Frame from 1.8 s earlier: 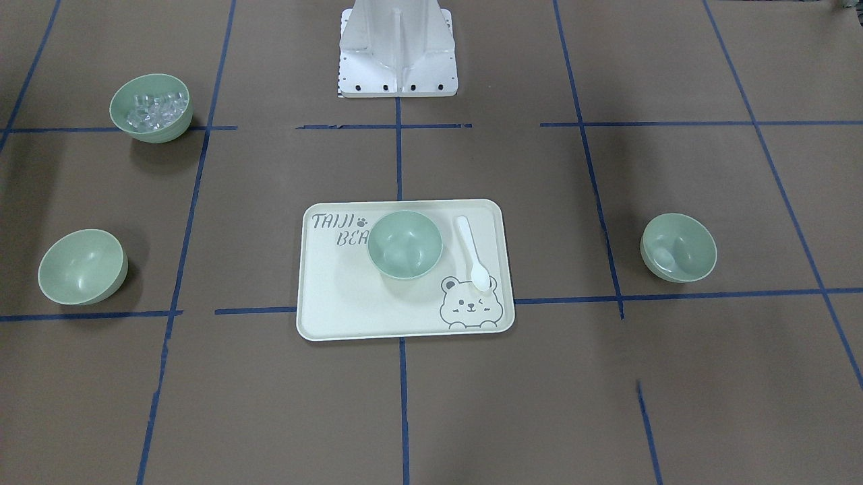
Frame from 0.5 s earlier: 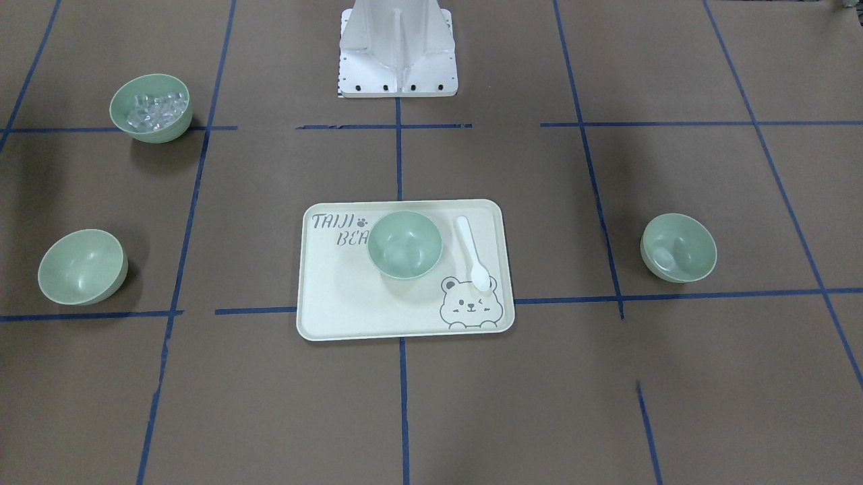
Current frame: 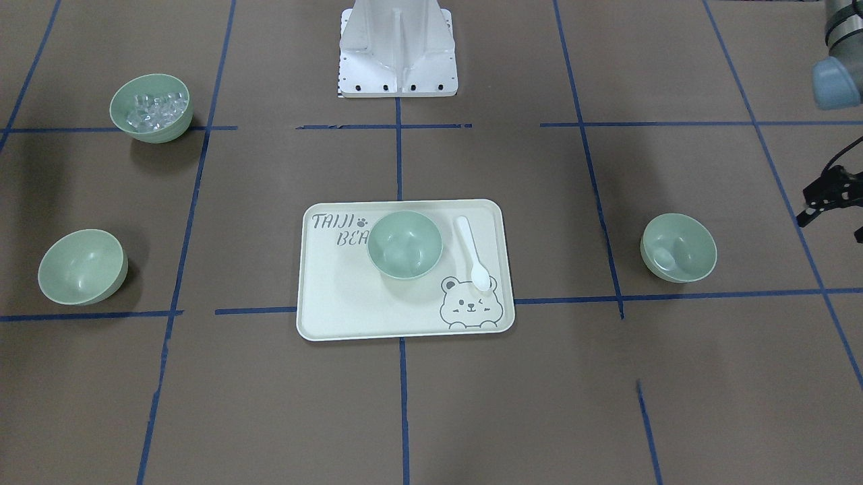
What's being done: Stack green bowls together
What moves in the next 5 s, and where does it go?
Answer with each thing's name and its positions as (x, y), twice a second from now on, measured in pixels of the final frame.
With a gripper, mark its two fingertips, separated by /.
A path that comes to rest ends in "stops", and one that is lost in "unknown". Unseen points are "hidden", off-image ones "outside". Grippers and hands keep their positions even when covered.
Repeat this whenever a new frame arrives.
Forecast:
empty green bowl: (678, 248) (678, 248) (678, 248) (675, 247) (656, 245) (597, 245) (491, 243) (405, 241) (408, 240) (411, 240) (406, 233)
robot's left gripper: (856, 241)/(801, 226) (776, 246)/(729, 245) (739, 246)/(697, 247) (708, 247)/(698, 248) (697, 245)/(695, 245) (643, 252)/(641, 252) (512, 251)/(509, 251) (440, 244)/(438, 244) (437, 246)/(434, 246) (451, 242)/(449, 242) (444, 235)/(442, 235)

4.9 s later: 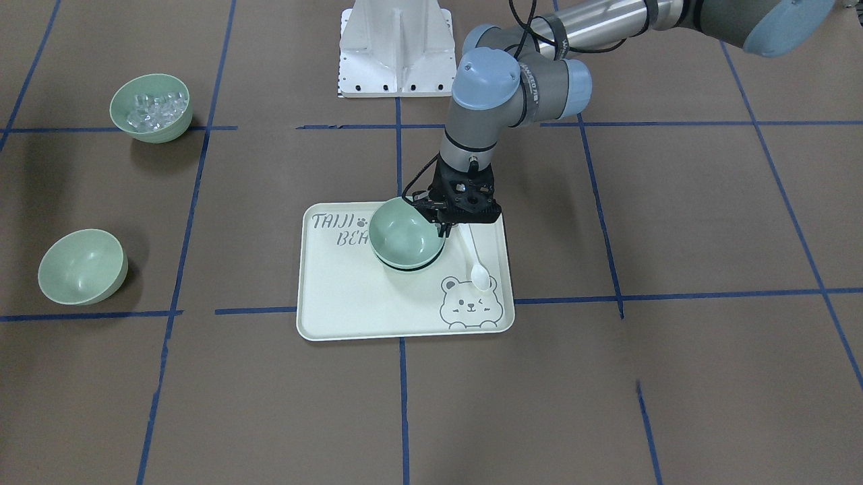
empty green bowl: (82, 267) (82, 267) (82, 267) (82, 267) (83, 267) (84, 267) (84, 267) (128, 258) (224, 240) (320, 221) (405, 210)
robot's left gripper: (444, 235)/(442, 235) (447, 236)/(443, 236) (504, 244)/(466, 239) (770, 257)/(710, 241) outside outside outside outside outside stops
robot's right gripper: outside outside outside outside (8, 230)/outside (63, 259)/(9, 267) (67, 268)/(31, 274) (59, 268)/(55, 269) (137, 261)/(134, 262) (277, 227)/(275, 227) (371, 210)/(369, 210)

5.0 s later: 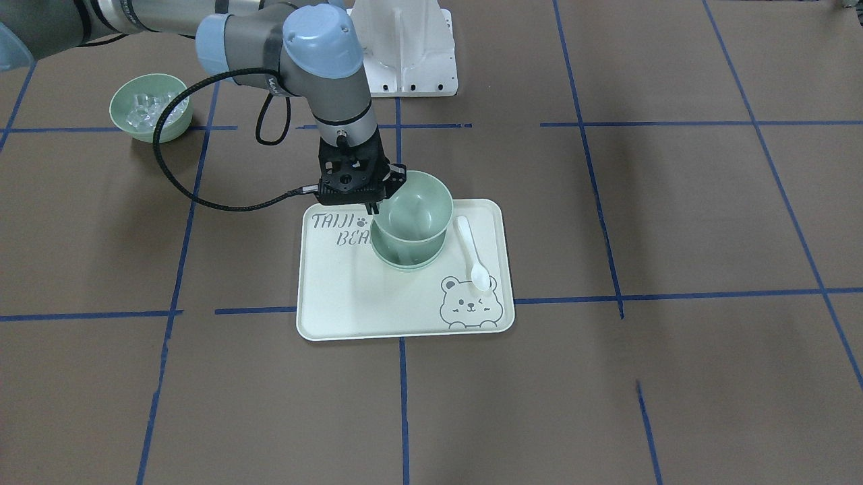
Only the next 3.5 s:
empty green bowl: (413, 209) (411, 215) (410, 221) stops
robot's right gripper: (374, 210)/(371, 210) (376, 217)/(373, 218) (372, 224)/(370, 224) (381, 226)/(358, 227) (318, 256)/(262, 261) (31, 280)/outside outside outside

